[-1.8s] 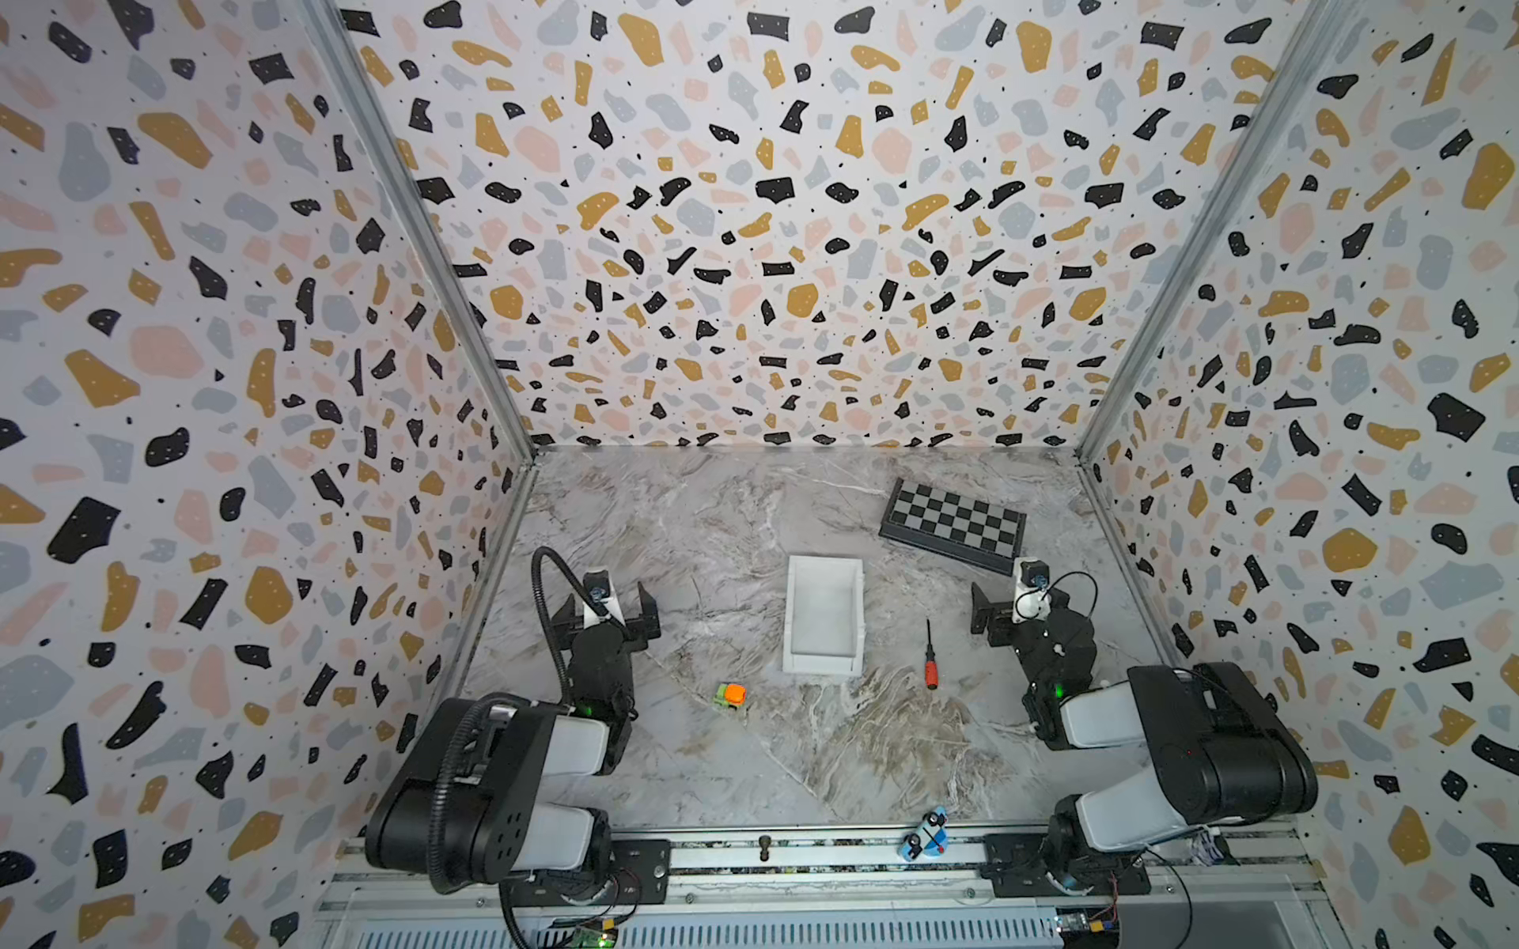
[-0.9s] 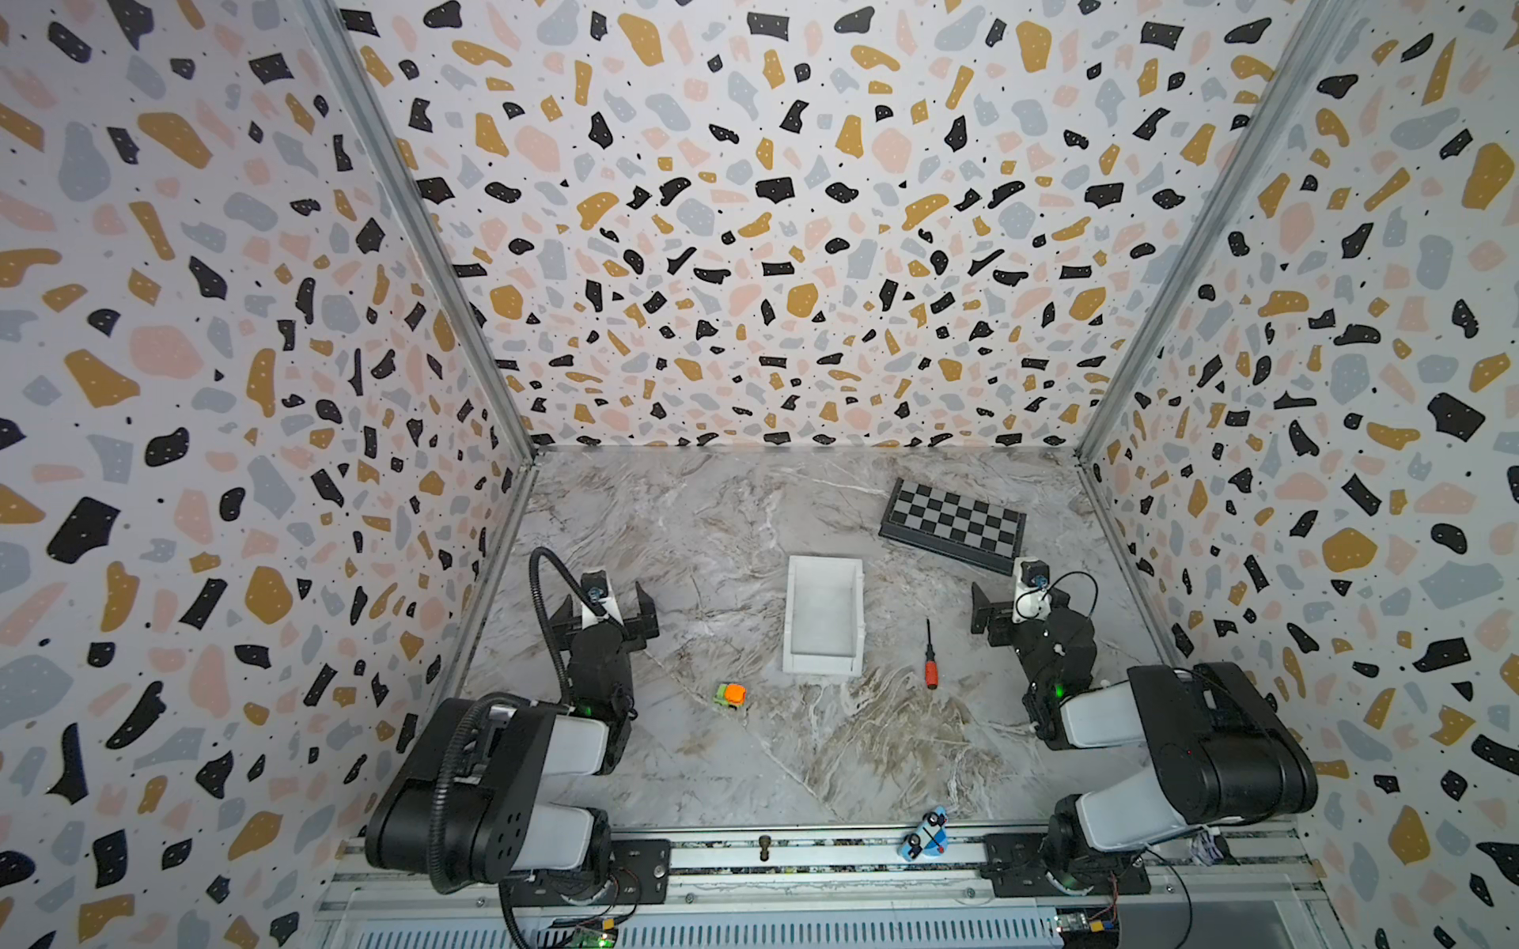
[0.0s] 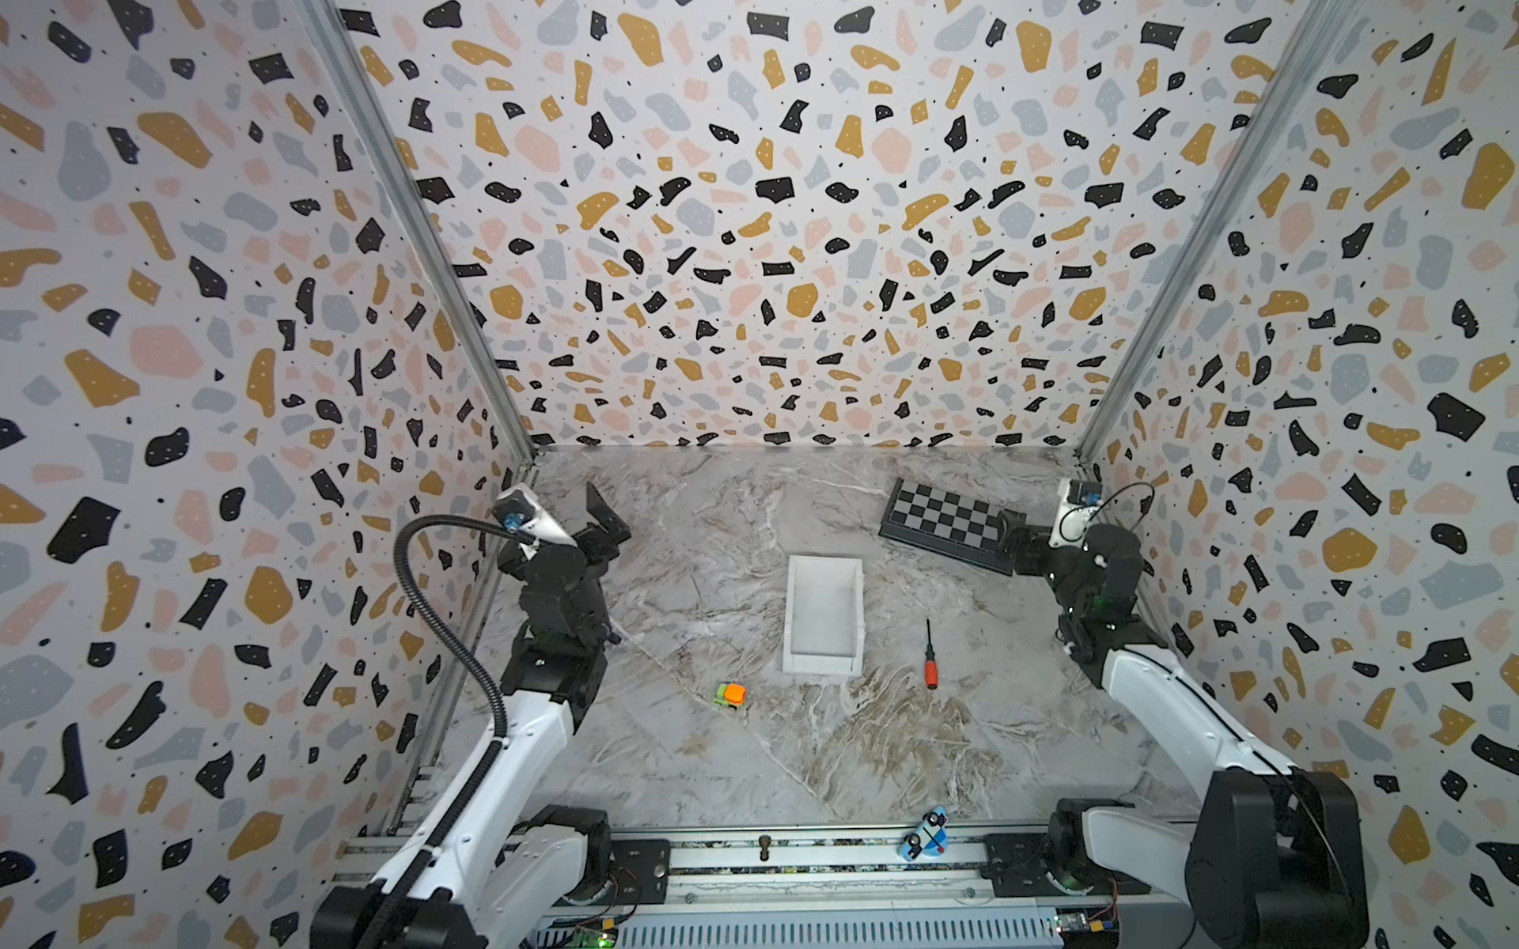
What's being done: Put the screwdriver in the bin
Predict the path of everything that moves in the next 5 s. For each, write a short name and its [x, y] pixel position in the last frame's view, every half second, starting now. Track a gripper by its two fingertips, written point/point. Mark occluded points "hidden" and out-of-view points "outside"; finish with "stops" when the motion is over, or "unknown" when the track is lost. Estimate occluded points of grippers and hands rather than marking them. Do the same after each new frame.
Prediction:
left gripper: [525, 491]/[591, 484] [603, 517]/[662, 515] [603, 517]/[662, 515] [603, 517]/[662, 515] [601, 517]/[661, 515] [599, 517]/[658, 515] [598, 517]/[657, 515] [597, 517]/[657, 515] [592, 517]/[651, 515] [583, 517]/[642, 515] [580, 517]/[639, 515]
right gripper: [1004, 524]/[1066, 520] [916, 617]/[959, 612] [911, 664]/[947, 662] [915, 669]/[944, 667] [918, 671]/[939, 669] [919, 671]/[938, 669] [919, 669]/[938, 667] [912, 651]/[931, 648] [869, 626]/[888, 624] [814, 631]/[833, 627] [810, 633]/[829, 629]

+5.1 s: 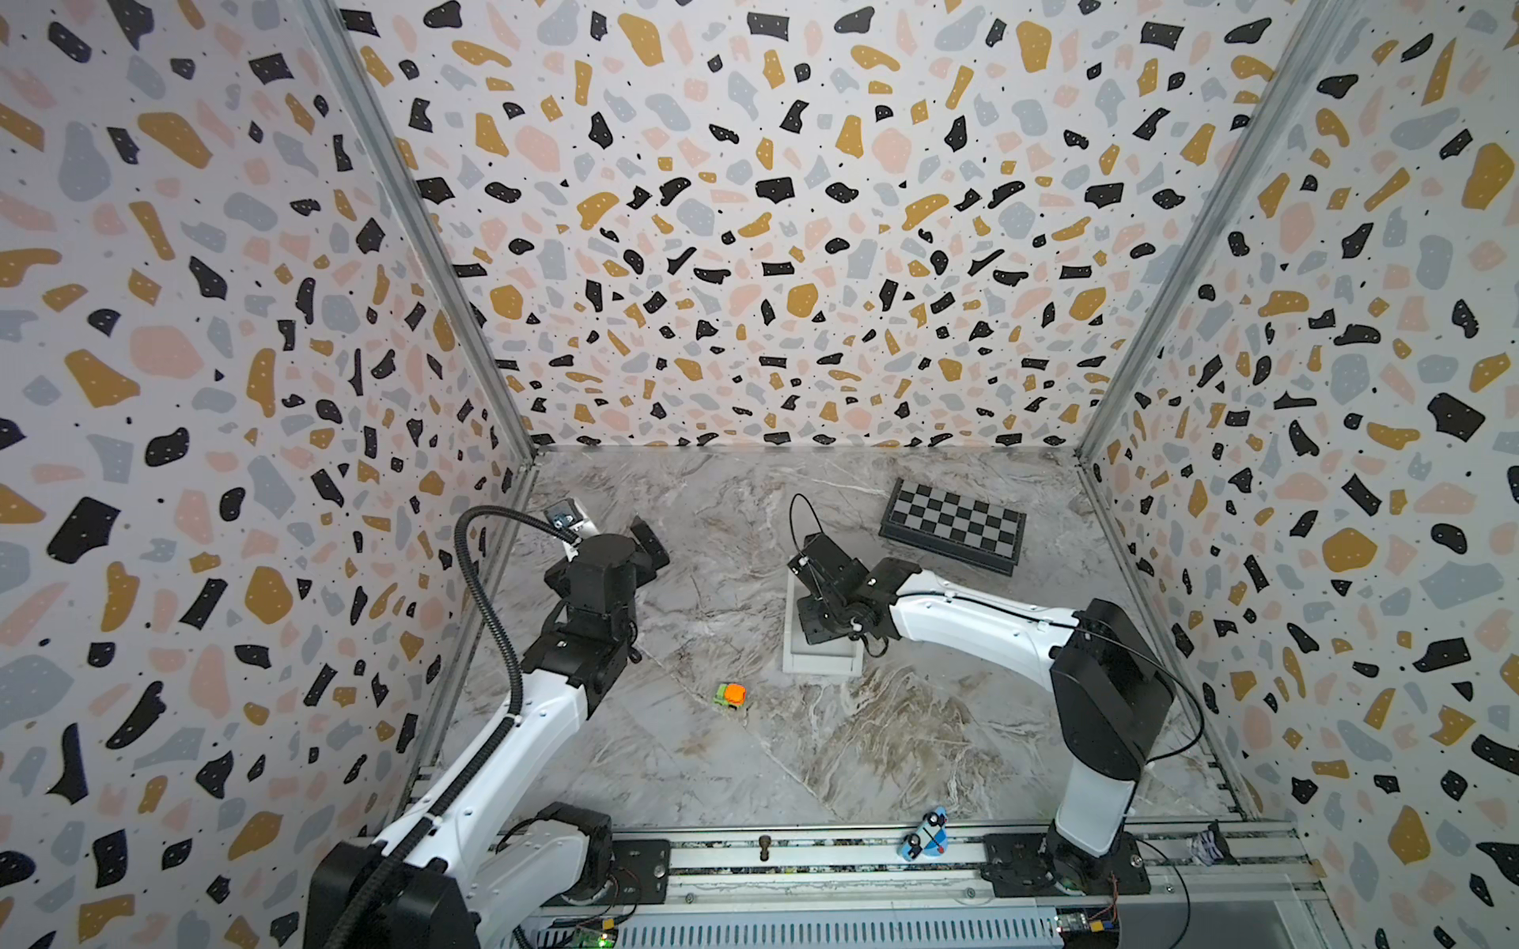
left gripper: [579, 517]/[638, 515] [579, 517]/[638, 515] [583, 517]/[642, 515] [584, 517]/[643, 515] [586, 510]/[647, 506] [583, 510]/[645, 506] [558, 578]/[623, 565] [557, 605]/[622, 591] [565, 596]/[629, 585] stops
right gripper: [809, 633]/[828, 629] [809, 633]/[828, 629] [809, 635]/[830, 631] [808, 634]/[838, 626] [864, 555]/[903, 549] [981, 520]/[1029, 518] [1001, 557]/[1057, 560] [990, 579]/[1052, 584] [981, 584]/[1045, 587] stops

